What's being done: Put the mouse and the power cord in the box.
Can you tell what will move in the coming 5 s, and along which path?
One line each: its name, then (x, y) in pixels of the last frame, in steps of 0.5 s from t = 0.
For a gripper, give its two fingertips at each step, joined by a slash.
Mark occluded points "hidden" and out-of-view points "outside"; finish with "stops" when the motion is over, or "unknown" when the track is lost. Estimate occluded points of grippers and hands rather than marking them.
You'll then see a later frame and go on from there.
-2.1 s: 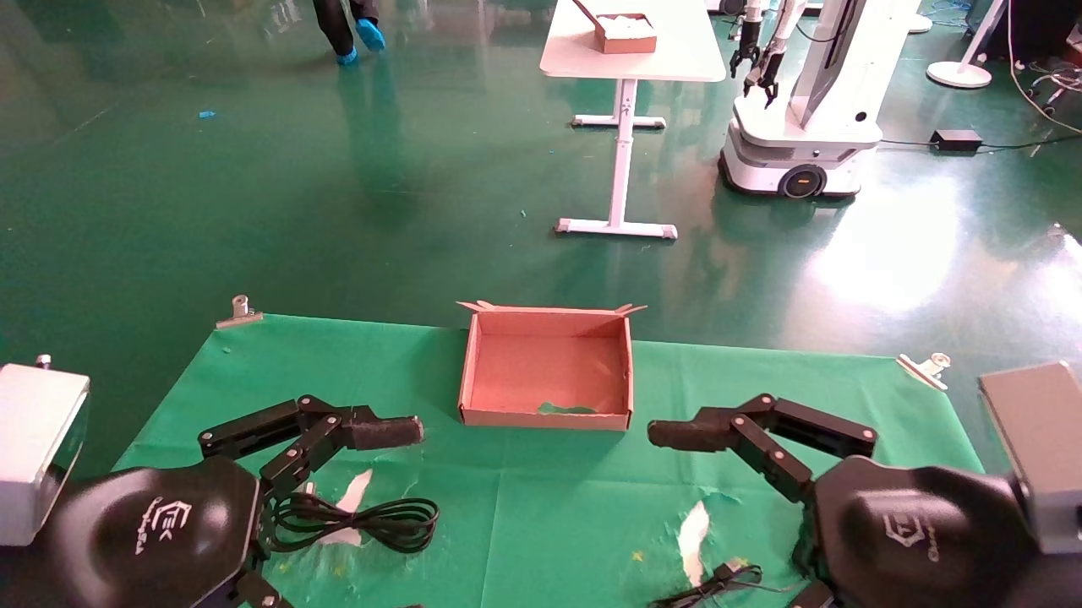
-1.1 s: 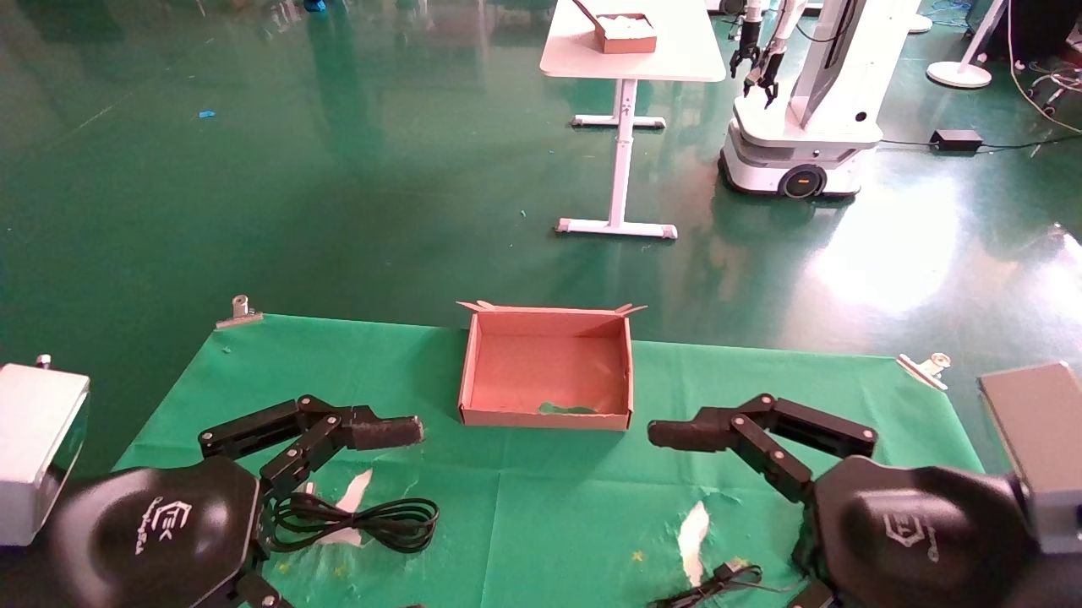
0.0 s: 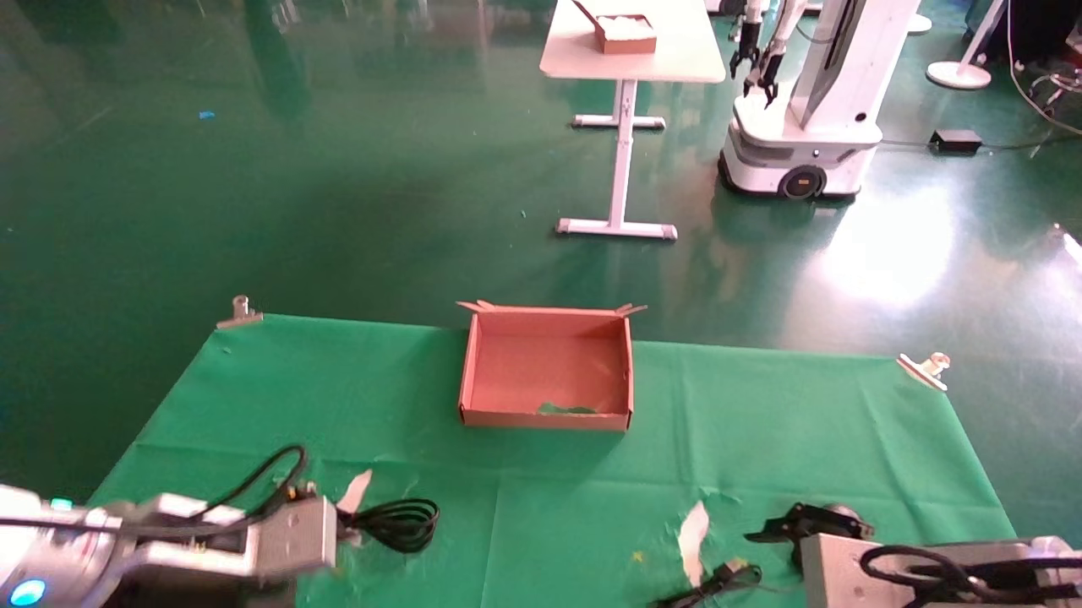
black coiled power cord: (350, 522) (350, 522) (350, 522) (350, 522) (350, 522) (350, 522) (348, 512) (348, 500) (318, 476) (454, 351) (529, 352)
black wired mouse: (832, 540) (832, 540) (832, 540) (832, 540) (832, 540) (832, 540) (832, 540) (832, 540) (828, 537) (815, 501) (832, 469)
robot's left gripper: outside/(356, 540) (349, 541)/(353, 476) (346, 533)/(348, 469) (346, 532)/(349, 469) (346, 532)/(349, 469) (347, 530)/(349, 472) (349, 520)/(351, 481) (351, 508)/(351, 493) (350, 465)/(349, 455) (477, 346)/(475, 337) (507, 356)/(508, 347)
robot's right gripper: outside/(749, 540) outside/(767, 542) outside/(758, 541) (700, 599)/(692, 523) (699, 603)/(692, 530) (696, 598)/(691, 533) (693, 585)/(689, 546) (690, 572)/(689, 559) (687, 515)/(686, 508) (749, 392)/(751, 386) (838, 372)/(839, 366)

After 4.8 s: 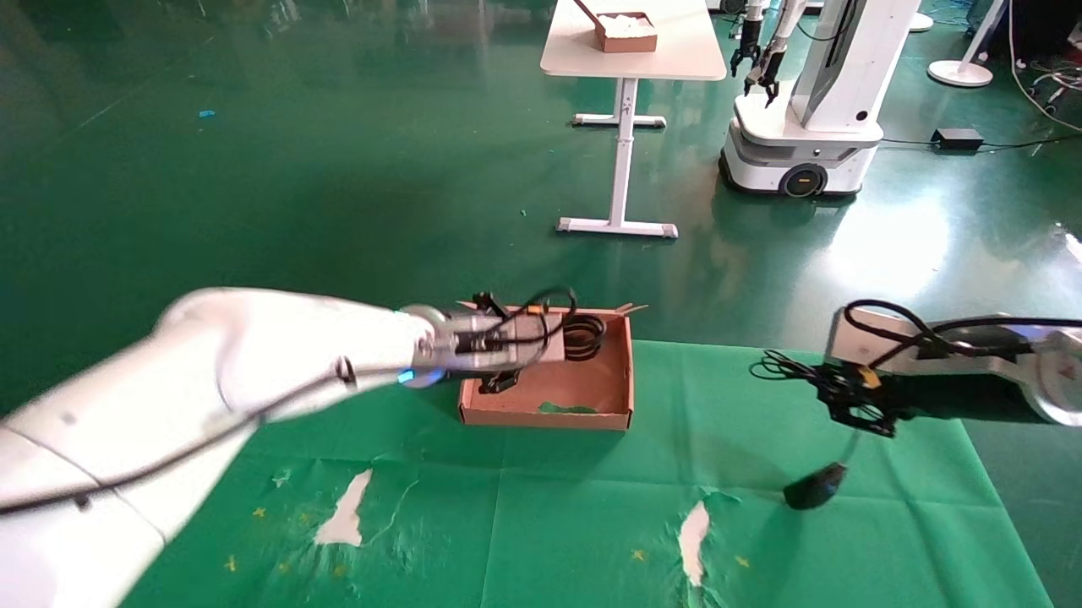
black coiled power cord: (531, 343) (526, 367) (538, 393) stops
black wired mouse: (815, 483) (857, 449) (754, 441) (692, 392) (580, 367) (568, 360) (576, 361) stops
robot's left gripper: (505, 350)/(505, 341) (508, 358)/(509, 348) (455, 333)/(453, 309) (324, 325)/(309, 280) (315, 332)/(297, 276) (314, 332)/(295, 275) (315, 332)/(296, 276) (315, 333)/(296, 276) (315, 333)/(296, 276) (350, 395)/(328, 341) (431, 489)/(404, 438)
robot's right gripper: (810, 372)/(812, 366) (836, 363)/(838, 356) (770, 327)/(772, 321) (675, 273)/(676, 266) (563, 279)/(564, 273) (573, 297)/(574, 290) (571, 302)/(573, 284) (570, 354)/(580, 312) (566, 415)/(590, 355) (575, 452)/(604, 380) (615, 511)/(638, 406)

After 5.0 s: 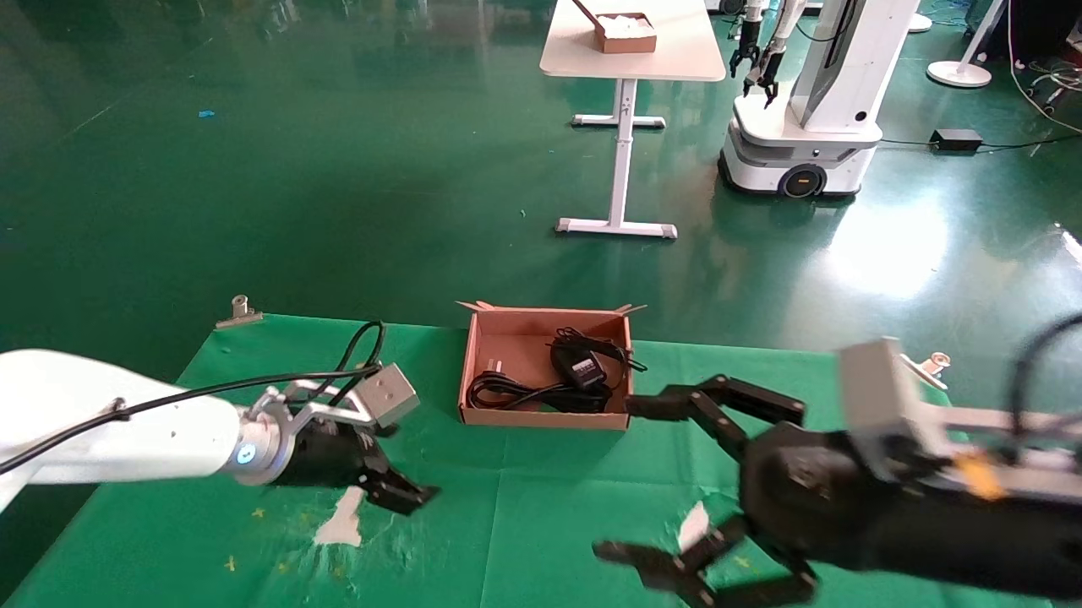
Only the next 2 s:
robot's left gripper: (431, 489)/(404, 438) (483, 518)/(455, 459) (469, 536)/(450, 443) outside/(399, 458) outside/(403, 455)
robot's right gripper: (615, 511)/(638, 406) (659, 581)/(668, 436) stops

